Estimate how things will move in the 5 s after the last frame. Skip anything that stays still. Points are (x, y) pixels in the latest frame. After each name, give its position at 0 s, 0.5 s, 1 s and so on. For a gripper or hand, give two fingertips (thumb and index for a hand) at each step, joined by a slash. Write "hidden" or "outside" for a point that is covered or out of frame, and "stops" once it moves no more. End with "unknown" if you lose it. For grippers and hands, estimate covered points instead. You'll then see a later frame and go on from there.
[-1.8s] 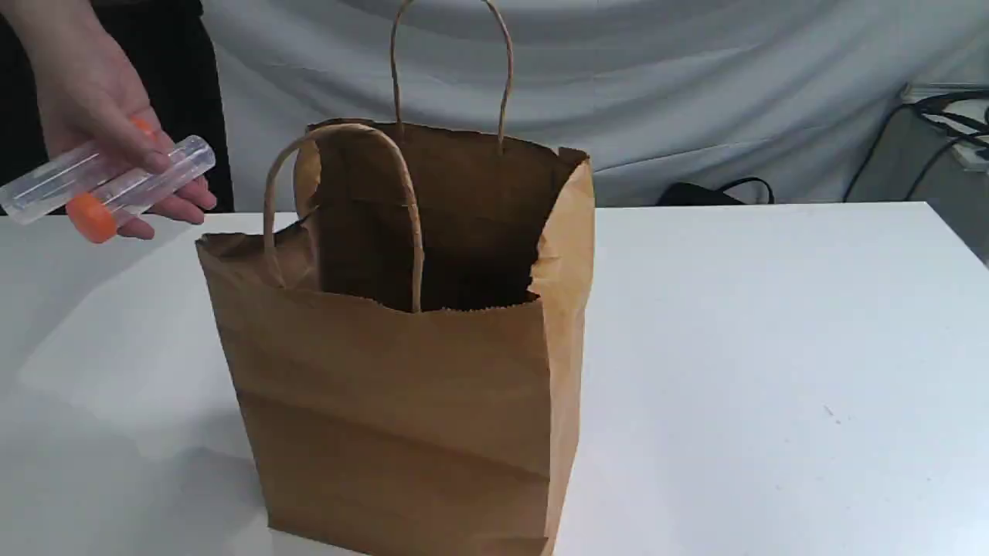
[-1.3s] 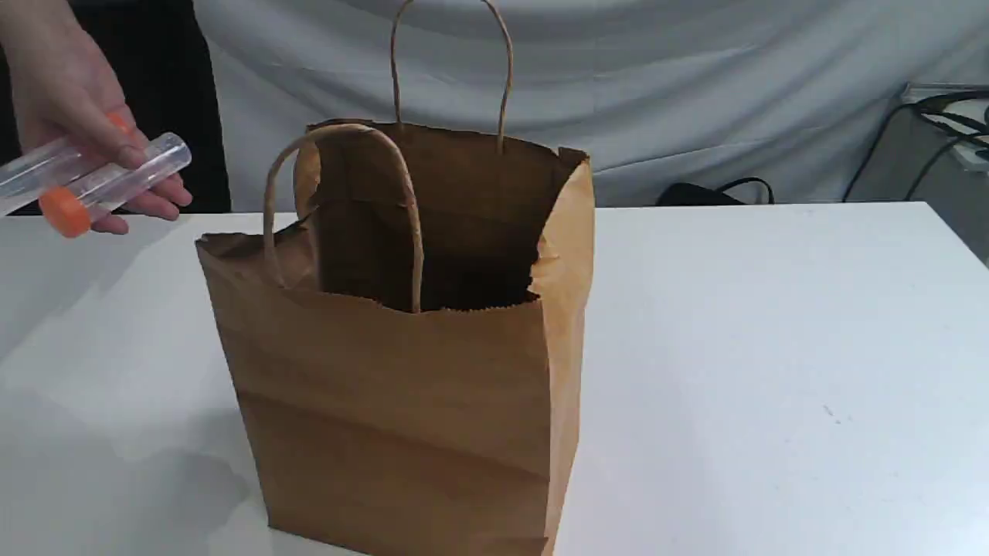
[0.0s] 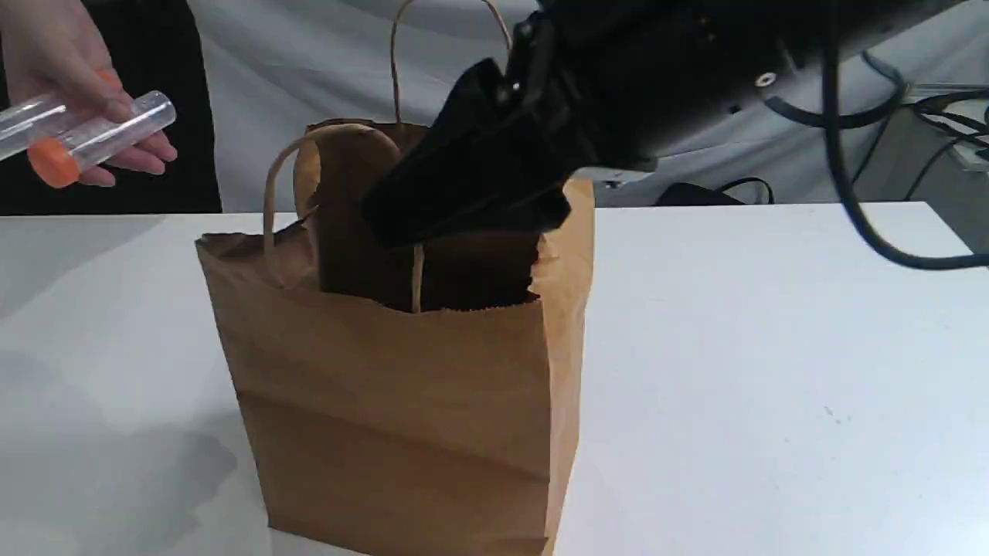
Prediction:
brown paper bag: (414, 334) (414, 334) (415, 333) (411, 335) (405, 339) (402, 339) (400, 340) (400, 340) (398, 339) (415, 328) (450, 318)
clear tube with orange cap: (102, 139) (110, 145) (131, 155) (125, 166) (115, 182) (128, 190) (137, 193) (142, 190) (150, 180) (159, 167) hidden
clear tube with orange cap: (42, 119) (49, 124) (74, 134) (67, 146) (58, 162) (74, 170) (85, 174) (90, 171) (98, 160) (108, 148) hidden
left gripper: outside outside outside outside outside (280, 62)/(270, 87) (315, 102)/(303, 126) (354, 148)/(339, 171) (350, 151)/(337, 174) (330, 147)/(316, 168) (308, 136)/(293, 155)
right gripper: (365, 205)/(386, 242) (369, 222)/(386, 255) (367, 224)/(385, 256) (365, 232)/(384, 263) (363, 244)/(382, 273) (363, 244)/(382, 273) (363, 244)/(382, 273) (363, 244)/(382, 273) (360, 237)/(379, 267) (341, 132)/(360, 158) (329, 5)/(344, 26)
human hand: (124, 113)/(167, 142) (131, 120)/(173, 150) (154, 132)/(196, 166) (147, 143)/(189, 176) (135, 159)/(179, 191) (148, 168)/(189, 197) (157, 172)/(195, 199) (163, 169)/(201, 196) (172, 156)/(211, 186) (184, 144)/(221, 173) outside

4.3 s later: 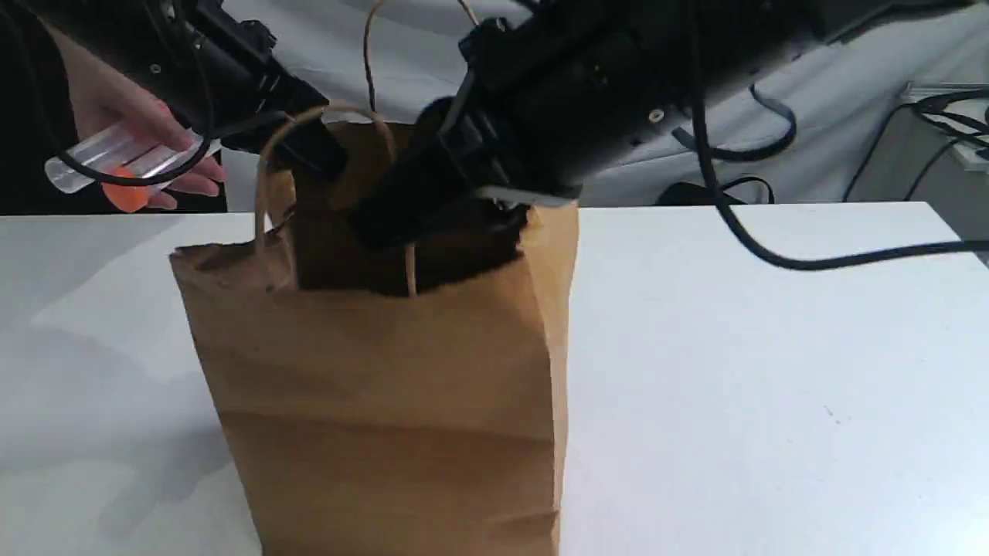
brown paper bag: (391, 335) (451, 317) (447, 320) (435, 327) (428, 261) (448, 287) (448, 303) (462, 314) stops
clear tube with orange cap: (159, 167) hidden (386, 69) hidden hidden hidden hidden hidden hidden hidden hidden
clear tube with orange cap: (108, 148) hidden (323, 65) hidden hidden hidden hidden hidden hidden hidden hidden
left gripper: (345, 154)/(331, 178) (309, 136)/(294, 154) (307, 136)/(291, 156) (306, 129)/(291, 150) (317, 71)/(303, 91) (357, 93)/(345, 113) (380, 116)/(365, 137) (400, 159)/(385, 178) (397, 119)/(382, 139) (309, 121)/(293, 145) (221, 124)/(204, 151)
right gripper: (349, 218)/(371, 249) (329, 3)/(343, 23) (329, 7)/(344, 30) (343, 4)/(356, 26) outside (484, 59)/(510, 127) (496, 182)/(527, 269) (494, 187)/(527, 272) (494, 187)/(527, 272) (488, 176)/(537, 259) (481, 165)/(547, 247)
human hand: (184, 144)/(221, 173) outside (349, 65)/(437, 69) outside outside outside outside outside outside outside outside

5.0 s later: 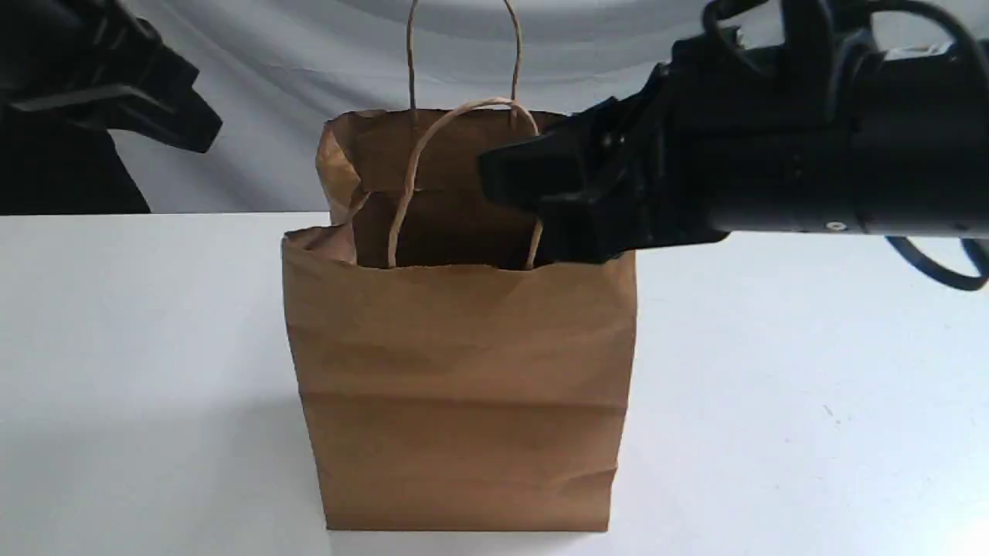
right gripper: (481, 165)/(547, 247) (637, 130)/(783, 341) (774, 176)/(845, 302) (822, 214)/(822, 250) (878, 203)/(878, 233) outside outside outside outside outside outside

